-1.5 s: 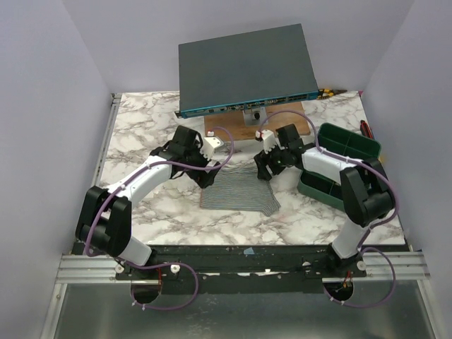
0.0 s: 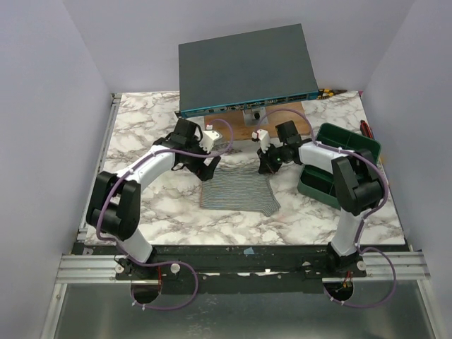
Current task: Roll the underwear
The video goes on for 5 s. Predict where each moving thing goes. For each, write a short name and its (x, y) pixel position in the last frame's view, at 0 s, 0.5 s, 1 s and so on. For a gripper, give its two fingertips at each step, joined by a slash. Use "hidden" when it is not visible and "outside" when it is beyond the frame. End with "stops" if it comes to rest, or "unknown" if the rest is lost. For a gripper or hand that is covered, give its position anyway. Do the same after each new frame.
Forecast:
grey striped underwear: (239, 189) (238, 190) (238, 191) (238, 193) (239, 193) (241, 190) (243, 191) (243, 191) (245, 192) (246, 195) (247, 206)
robot's left gripper: (197, 162)/(212, 176) (199, 160)/(213, 173) (202, 164)/(213, 178) (207, 156)/(216, 176) (211, 151)/(218, 172) (210, 154)/(221, 172) (213, 158)/(221, 176) (211, 163)/(216, 183) (215, 166)/(220, 189) (214, 171)/(217, 194) (217, 187)/(220, 211)
robot's right gripper: (259, 171)/(259, 171) (260, 166)/(260, 166) (261, 179)/(261, 179) (261, 189)/(261, 189) (263, 185)/(263, 185) (262, 166)/(262, 166) (266, 178)/(266, 178) (267, 181)/(267, 181) (265, 176)/(265, 176) (268, 180)/(268, 180) (266, 188)/(266, 188)

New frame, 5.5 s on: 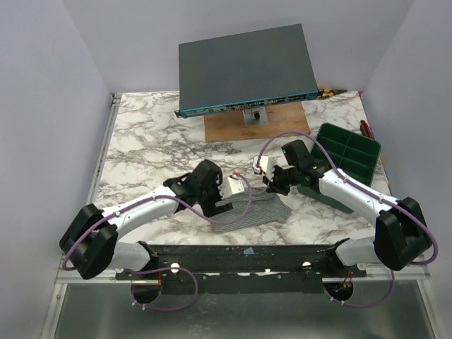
grey striped underwear: (248, 209) (248, 209) (248, 209) (248, 209) (248, 208) (247, 207) (249, 206) (251, 209) (254, 214) (256, 218) (256, 219)
robot's left gripper: (211, 185)/(218, 209) (207, 180)/(218, 198) (211, 184)/(220, 199) (211, 189)/(218, 200) (213, 194)/(215, 197) (214, 193)/(215, 194) (215, 193)/(215, 194) (217, 197)/(217, 198) (223, 210)/(223, 212) (225, 217)/(225, 219) (226, 224)/(226, 225)
robot's right gripper: (267, 189)/(267, 189) (267, 190)/(267, 190) (267, 188)/(267, 188) (267, 188)/(267, 188) (267, 187)/(267, 187) (267, 186)/(267, 186) (269, 183)/(269, 183) (273, 190)/(273, 190) (277, 200)/(277, 200) (282, 213)/(282, 213) (285, 220)/(285, 217)

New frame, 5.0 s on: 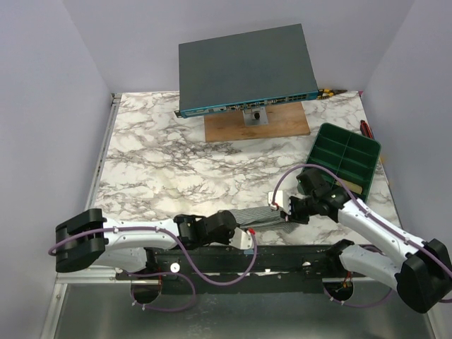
grey striped underwear: (256, 219) (255, 218) (255, 218) (255, 218) (254, 216) (253, 213) (250, 208) (247, 203) (246, 202) (245, 203) (242, 197)
robot's left gripper: (226, 224)/(226, 225) (226, 218)/(225, 231) (227, 210)/(227, 232) (223, 191)/(228, 213) (223, 200)/(225, 223) (224, 201)/(227, 223) (220, 197)/(226, 221) (216, 184)/(225, 209) (181, 164)/(199, 184) (176, 161)/(195, 179) (176, 159)/(195, 177)
robot's right gripper: (285, 220)/(285, 217) (287, 225)/(287, 214) (280, 215)/(281, 204) (283, 220)/(284, 209) (284, 218)/(285, 207) (277, 207)/(279, 197) (268, 185)/(267, 175) (262, 176)/(262, 164) (241, 191)/(242, 179) (264, 190)/(268, 179) (263, 182)/(267, 172)

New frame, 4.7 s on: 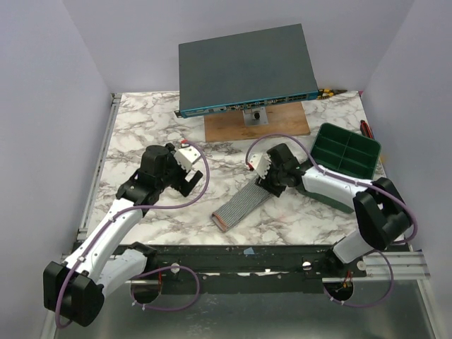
grey striped underwear: (244, 203) (241, 193) (238, 184) (238, 184) (238, 184) (238, 184) (238, 184) (238, 184) (239, 182) stops
robot's left gripper: (177, 162)/(196, 180) (175, 159)/(194, 177) (171, 156)/(191, 174) (177, 154)/(196, 172) (194, 166)/(208, 184) (192, 167)/(207, 182) (189, 165)/(205, 179) (187, 166)/(204, 180) (185, 166)/(201, 182) (188, 176)/(201, 197) (218, 193)/(221, 219)
robot's right gripper: (269, 191)/(273, 180) (257, 172)/(260, 161) (247, 164)/(250, 152) (249, 175)/(260, 153) (252, 215)/(255, 192) (238, 225)/(238, 204) (236, 218)/(236, 201) (236, 214)/(236, 207) (238, 215)/(238, 215) (244, 208)/(244, 208) (244, 209)/(244, 209)

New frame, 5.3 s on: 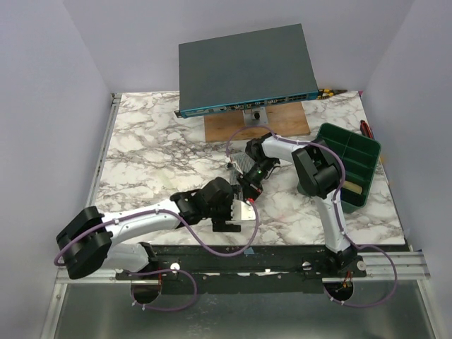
robot's left gripper: (231, 197)/(231, 223) (240, 195)/(239, 219) (241, 200)/(241, 215) (242, 205)/(242, 222) (243, 207)/(243, 220) (244, 212)/(244, 215) (244, 213)/(244, 216) (244, 212)/(244, 215) (240, 207)/(241, 209) (243, 205)/(244, 206) (241, 205)/(243, 205)
robot's right gripper: (244, 209)/(244, 209) (245, 210)/(245, 210) (245, 210)/(245, 210) (246, 212)/(246, 212) (249, 212)/(249, 212) (251, 213)/(251, 212) (251, 202)/(253, 197) (262, 186)/(267, 180) (263, 190)/(268, 183) (263, 192)/(267, 181) (256, 205)/(259, 190)

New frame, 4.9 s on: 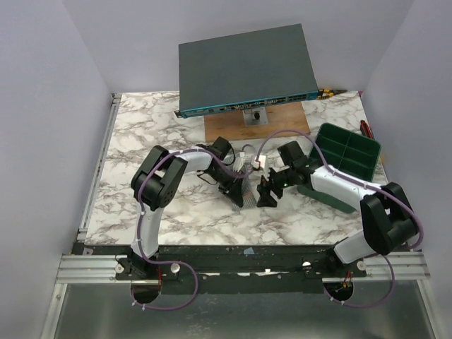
robot's left gripper: (241, 205)/(243, 205) (242, 205)/(244, 205) (243, 205)/(244, 204) (242, 204)/(244, 204) (242, 204)/(244, 204) (242, 205)/(243, 204) (242, 205)/(243, 204) (242, 205)/(243, 204) (242, 205)/(243, 204) (240, 205)/(243, 203) (226, 197)/(235, 194)
robot's right gripper: (256, 205)/(259, 190) (250, 208)/(251, 189) (251, 209)/(250, 191) (251, 211)/(249, 194) (248, 207)/(246, 193) (247, 205)/(244, 192) (250, 206)/(247, 192) (250, 206)/(247, 194) (249, 203)/(248, 198) stops

